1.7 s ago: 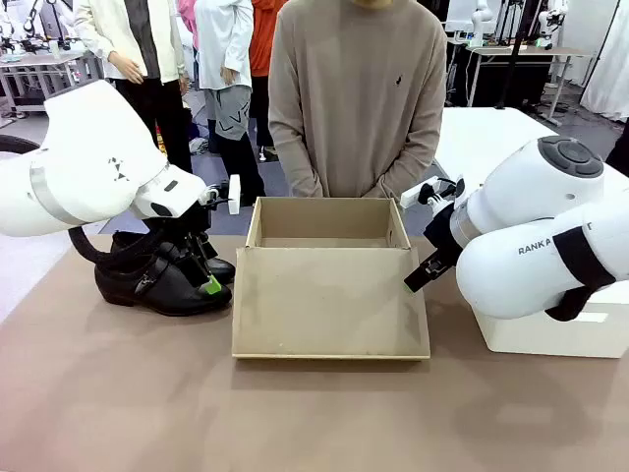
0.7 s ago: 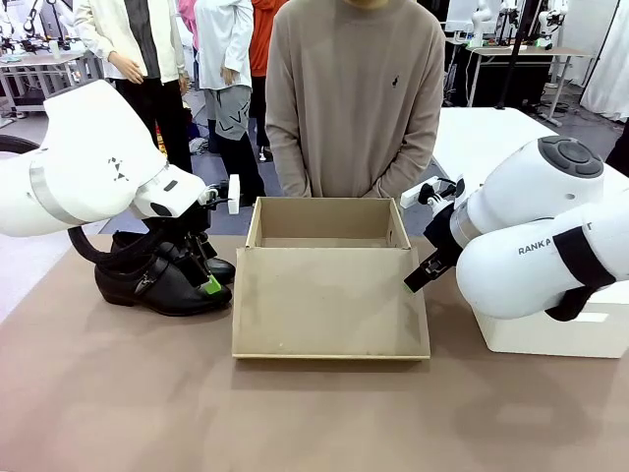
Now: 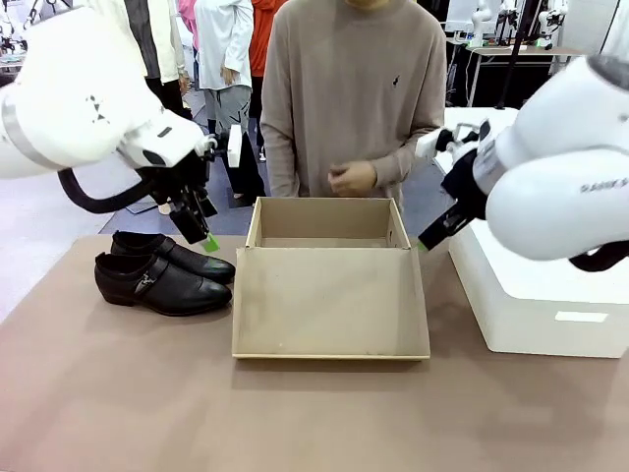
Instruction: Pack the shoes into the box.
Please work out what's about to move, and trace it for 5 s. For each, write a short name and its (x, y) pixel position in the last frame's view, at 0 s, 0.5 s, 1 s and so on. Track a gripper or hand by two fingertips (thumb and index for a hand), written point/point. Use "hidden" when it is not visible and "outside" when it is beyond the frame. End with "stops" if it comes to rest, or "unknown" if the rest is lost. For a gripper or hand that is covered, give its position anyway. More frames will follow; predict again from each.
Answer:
white tissue paper: (541, 256) (541, 256) (541, 256) (541, 256) (541, 256) (541, 256) (541, 256) (531, 224) (492, 163) (403, 198) (349, 247)
hand on the left: outside outside outside outside outside outside outside outside (408, 147)/(416, 176) (333, 171)/(328, 186) (279, 189)/(264, 207)
hand on the right: (331, 168)/(328, 179) (351, 102)/(351, 104) (371, 36)/(373, 30) (388, 58)/(393, 54) (404, 140)/(410, 145) (445, 204)/(458, 214) (532, 206)/(560, 212) (522, 162)/(546, 169) (486, 88)/(498, 90) (418, 115)/(421, 135) (382, 167)/(388, 184)
robot's left gripper: (214, 249)/(214, 216) (209, 223)/(211, 192) (198, 195)/(201, 163) (178, 174)/(185, 142) (168, 185)/(174, 156) (167, 185)/(172, 160) (167, 186)/(172, 160) (167, 186)/(172, 160) (144, 184)/(158, 159) (125, 171)/(141, 152) (135, 184)/(151, 165)
robot's right gripper: (456, 227)/(422, 250) (464, 188)/(430, 214) (465, 172)/(434, 198) (483, 148)/(461, 174) (507, 133)/(488, 156) (502, 142)/(485, 166) stops

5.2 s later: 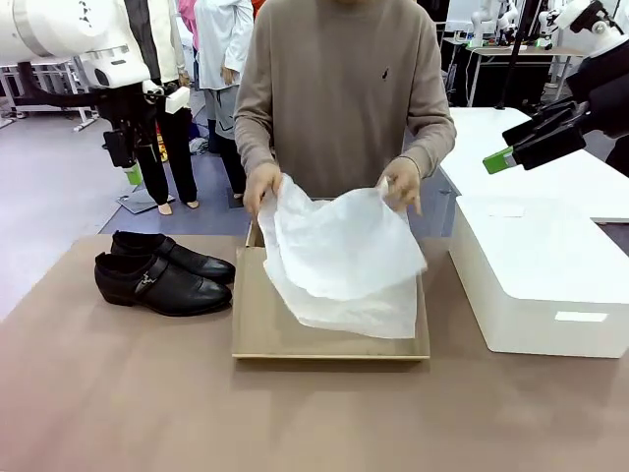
white tissue paper: (342, 259) (339, 236) (332, 229) (328, 235) (327, 254) (333, 269) (333, 272) (332, 275) stops
hand on the left: (276, 193)/(258, 212) (298, 144)/(265, 200) (295, 121)/(300, 141) (283, 171)/(281, 187) (278, 216)/(267, 222) (274, 225)/(271, 239) (282, 246)/(275, 263) (290, 267)/(278, 287) (295, 261)/(284, 279) (298, 249)/(291, 264) (302, 236)/(298, 248)
hand on the right: (379, 187)/(389, 197) (362, 139)/(371, 147) (373, 159)/(371, 166) (368, 180)/(370, 191) (313, 167)/(311, 177) (299, 188)/(292, 199) (303, 232)/(300, 259) (307, 276)/(308, 318) (321, 273)/(324, 308) (339, 257)/(343, 279) (356, 241)/(362, 251)
robot's left gripper: (136, 183)/(152, 164) (137, 180)/(152, 161) (129, 194)/(145, 174) (139, 210)/(154, 190) (141, 213)/(156, 192) (141, 217)/(155, 197) (137, 233)/(150, 214) (139, 237)/(149, 220) (143, 235)/(152, 218) (142, 238)/(152, 220) (145, 244)/(155, 227)

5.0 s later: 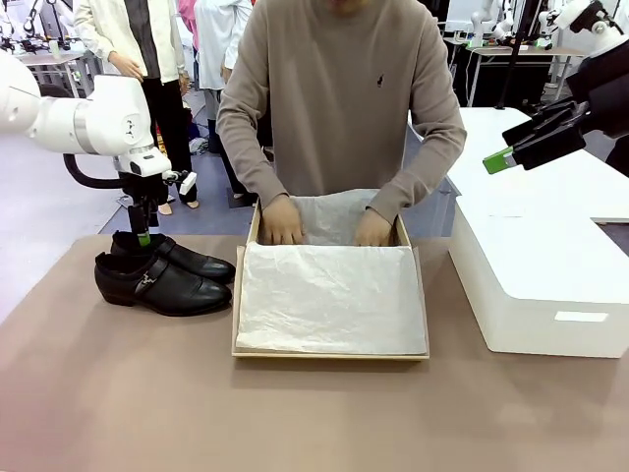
black leather shoe: (171, 259) (171, 259) (171, 259) (171, 257) (170, 256) (166, 238) (151, 212) (143, 200) stops
hand on the left: (302, 236)/(298, 248) (294, 217)/(291, 229) (291, 206)/(287, 218) (299, 172)/(294, 186) (269, 200)/(264, 210) outside outside outside outside outside outside
hand on the right: (356, 241)/(362, 251) (355, 218)/(356, 230) (356, 204)/(355, 218) (354, 177)/(360, 188) (387, 202)/(392, 212) outside outside outside outside outside outside
robot's left gripper: (145, 244)/(155, 227) (146, 250)/(156, 234) (149, 250)/(157, 239) (152, 248)/(154, 245) (151, 246)/(152, 246) (146, 225)/(146, 224) (127, 195)/(128, 195) (118, 191)/(118, 190) (121, 186)/(122, 186) stops

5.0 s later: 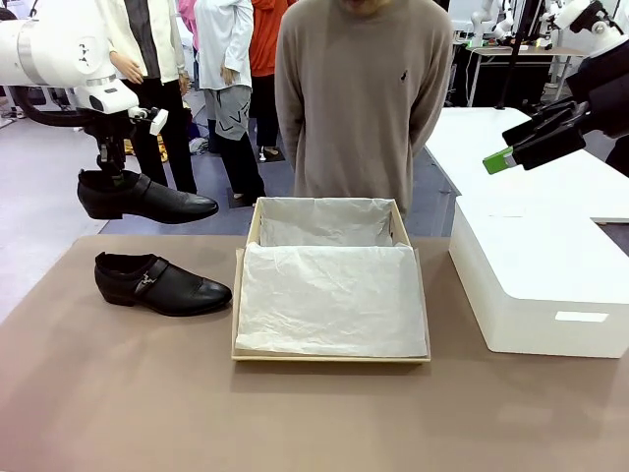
black leather shoe: (143, 200) (144, 200) (150, 185) (179, 181) (195, 180) (199, 181) (214, 178) (260, 180) (300, 190) (309, 195) (310, 197)
robot's left gripper: (121, 186)/(122, 186) (122, 186)/(123, 186) (129, 171)/(129, 170) (156, 162)/(157, 162) (176, 164)/(176, 164) (177, 166)/(177, 165) (187, 165)/(188, 164) (235, 167)/(235, 167) (274, 179)/(274, 179) (280, 184)/(280, 184) (281, 186)/(281, 186)

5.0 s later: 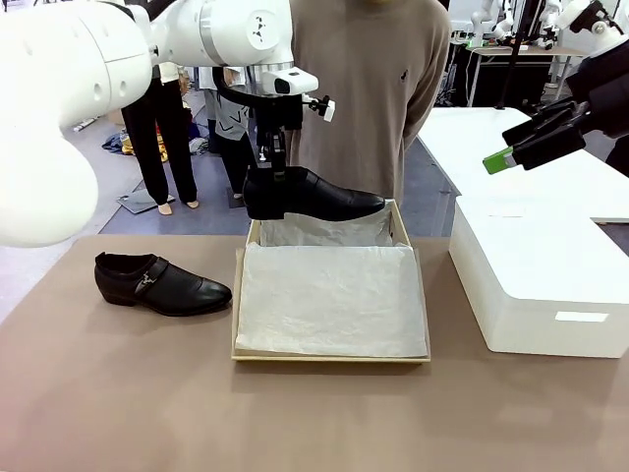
black leather shoe: (310, 197) (317, 203) (322, 212) (320, 222) (321, 236) (321, 238) (316, 247) stops
hand on the right: outside outside outside outside outside outside outside outside outside (418, 241)/(424, 252) (404, 213)/(408, 227)
robot's left gripper: (281, 186)/(281, 186) (290, 193)/(290, 193) (294, 202)/(294, 202) (294, 213)/(294, 212) (296, 226)/(295, 225) (295, 228)/(295, 228) (296, 225)/(294, 218) (291, 208)/(289, 195) (290, 204)/(288, 189) (291, 205)/(289, 190) (285, 200)/(284, 187)

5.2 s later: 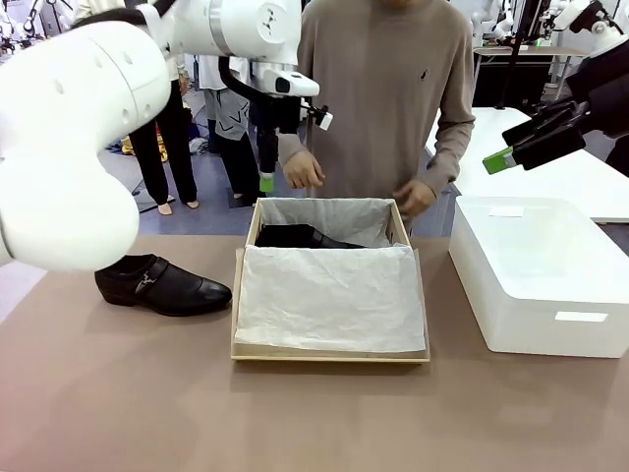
black leather shoe: (316, 249) (316, 248) (320, 233) stops
white tissue paper: (330, 278) (330, 278) (330, 278) (330, 278) (330, 274) (330, 265) (330, 263) (330, 276) (329, 283) stops
hand on the left: (323, 177)/(319, 186) (293, 230)/(286, 247) (297, 208)/(297, 221) (297, 178)/(290, 192) (278, 181)/(262, 196) (279, 182)/(273, 187) (279, 197)/(279, 197) (302, 217)/(292, 229) (313, 235)/(295, 251) (308, 196)/(297, 211) (309, 124)/(309, 145)
hand on the right: (395, 195)/(398, 210) (347, 216)/(342, 237) (354, 234)/(352, 249) (352, 222)/(347, 237) (352, 215)/(348, 228) (369, 189)/(363, 199) (376, 181)/(369, 194) (351, 204)/(347, 225) (334, 225)/(339, 247) (347, 203)/(358, 219) (371, 153)/(374, 171)
robot's left gripper: (270, 192)/(271, 181) (249, 170)/(254, 157) (207, 169)/(217, 151) (173, 202)/(189, 185) (178, 201)/(194, 183) (177, 200)/(194, 183) (148, 194)/(163, 175) (127, 217)/(142, 196) (126, 222)/(140, 201) (127, 222)/(141, 201) (125, 233)/(139, 212)

